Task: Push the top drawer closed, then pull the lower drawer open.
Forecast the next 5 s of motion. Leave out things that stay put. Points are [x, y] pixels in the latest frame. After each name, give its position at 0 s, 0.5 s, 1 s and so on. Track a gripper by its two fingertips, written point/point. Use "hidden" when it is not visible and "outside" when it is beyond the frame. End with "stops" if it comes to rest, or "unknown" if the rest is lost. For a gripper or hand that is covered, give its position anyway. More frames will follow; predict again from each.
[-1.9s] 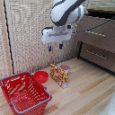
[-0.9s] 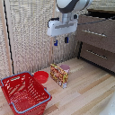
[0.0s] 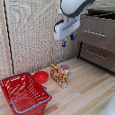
gripper: [72, 40]/[65, 45] [73, 37]/[67, 44] [72, 33]/[67, 41] [73, 32]/[69, 41] [77, 30]/[73, 41] [84, 27]/[78, 38] [91, 26]/[83, 36] [98, 27]/[90, 37] [102, 26]/[94, 37] [101, 30]/[95, 40] [99, 33]/[97, 36]

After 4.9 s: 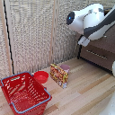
brown fabric drawer: [97, 32] [98, 31] [100, 29] [102, 28] stops
gripper: [100, 33]/[96, 37] [101, 32]/[100, 34] [107, 30]/[106, 32] [111, 29]/[110, 30] [111, 28]/[110, 30] [111, 23]/[106, 32] [105, 24]/[100, 34] [101, 28]/[96, 38] [99, 37]/[95, 46] [99, 45]/[96, 54] [103, 51]/[99, 59]

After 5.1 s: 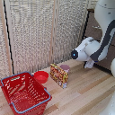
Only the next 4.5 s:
brown fabric drawer: [98, 54] [98, 54] [98, 54] [98, 54] [97, 55] [95, 56] [94, 57] [94, 57] [93, 58] [91, 59]
gripper: [103, 51]/[99, 60] [102, 53]/[98, 61] [104, 54]/[102, 58] [104, 55]/[103, 56] [100, 55]/[99, 56] [95, 56]/[95, 58] [92, 58]/[92, 59] [93, 53]/[91, 59] [91, 51]/[88, 60] [87, 56]/[85, 65]

